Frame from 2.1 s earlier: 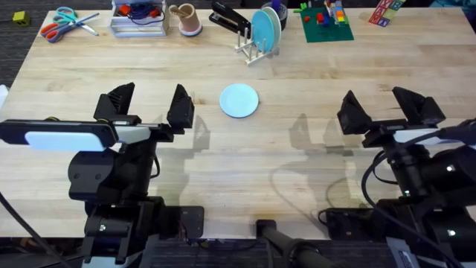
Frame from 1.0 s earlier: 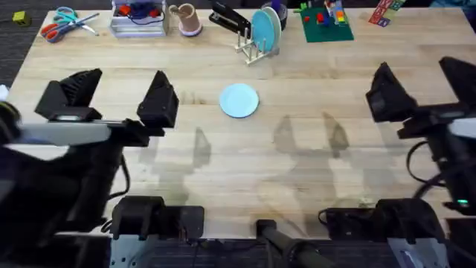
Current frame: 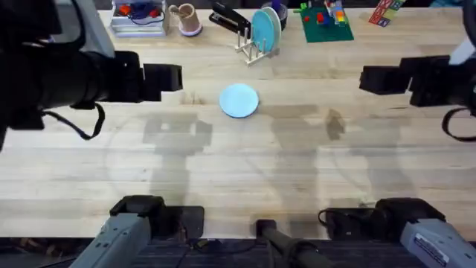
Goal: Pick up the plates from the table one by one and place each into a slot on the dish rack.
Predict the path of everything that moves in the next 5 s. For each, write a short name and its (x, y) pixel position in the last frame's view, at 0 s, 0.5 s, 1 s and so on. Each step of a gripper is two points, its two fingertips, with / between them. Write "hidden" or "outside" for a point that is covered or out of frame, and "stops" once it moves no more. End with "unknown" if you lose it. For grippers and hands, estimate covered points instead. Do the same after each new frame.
robot's left gripper: (120, 75)/(167, 76) (164, 69)/(164, 69) (208, 66)/(208, 66) (221, 73)/(221, 73) (228, 89)/(228, 89) (231, 99)/(231, 99) (227, 98)/(227, 98) (231, 102)/(231, 102) stops
robot's right gripper: (368, 75)/(414, 74) (367, 74)/(414, 72) (367, 74)/(414, 72) (367, 74)/(413, 72) (367, 74)/(413, 72) (367, 74)/(413, 72) (367, 74)/(413, 72) (363, 76)/(408, 74) (345, 73)/(385, 71) (297, 68)/(326, 66) (269, 62)/(292, 65)

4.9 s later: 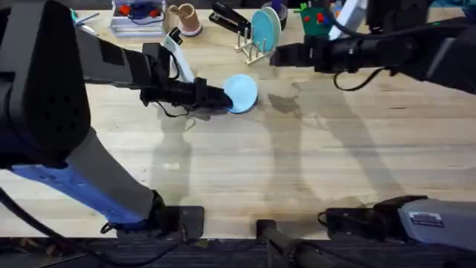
light blue plate: (239, 94) (239, 94) (240, 94) (240, 93) (239, 93) (238, 92) (247, 83) (280, 72) (301, 54) (314, 32) (327, 11)
robot's left gripper: (231, 102)/(231, 102) (231, 102)/(231, 102) (231, 102)/(231, 102) (231, 102)/(231, 102) (231, 102)/(231, 102) (231, 102)/(231, 102) (226, 90)/(226, 90) (214, 81)/(214, 81) (193, 82)/(194, 82) (170, 75)/(205, 75) (169, 75)/(205, 75)
robot's right gripper: (273, 61)/(297, 64) (250, 71)/(272, 74) (240, 79)/(260, 83) (238, 83)/(253, 87) (244, 87)/(246, 87) (244, 86)/(244, 86) (254, 76)/(254, 76) (286, 59)/(286, 59) (323, 47)/(323, 47) (340, 35)/(340, 35) outside

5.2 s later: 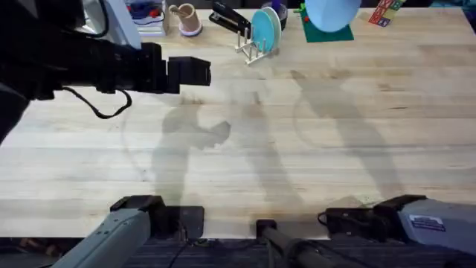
light blue plate: (332, 2) (308, 0) (294, 0) (291, 0) (285, 0) (273, 2) (264, 6) (261, 11) (258, 16) (257, 20) (258, 23)
robot's right gripper: outside outside outside outside outside outside outside outside outside (258, 10)/(258, 10) (260, 14)/(260, 14)

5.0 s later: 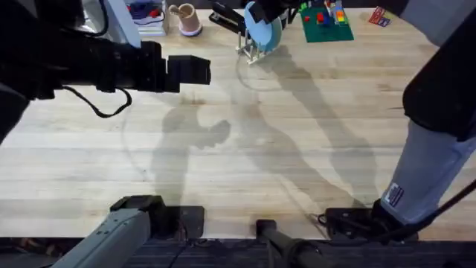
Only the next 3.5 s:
light blue plate: (258, 23) (258, 32) stops
robot's right gripper: (260, 14)/(260, 14) (259, 23)/(259, 23) (259, 23)/(259, 23) (257, 24)/(261, 21) (255, 17)/(260, 13) outside outside outside

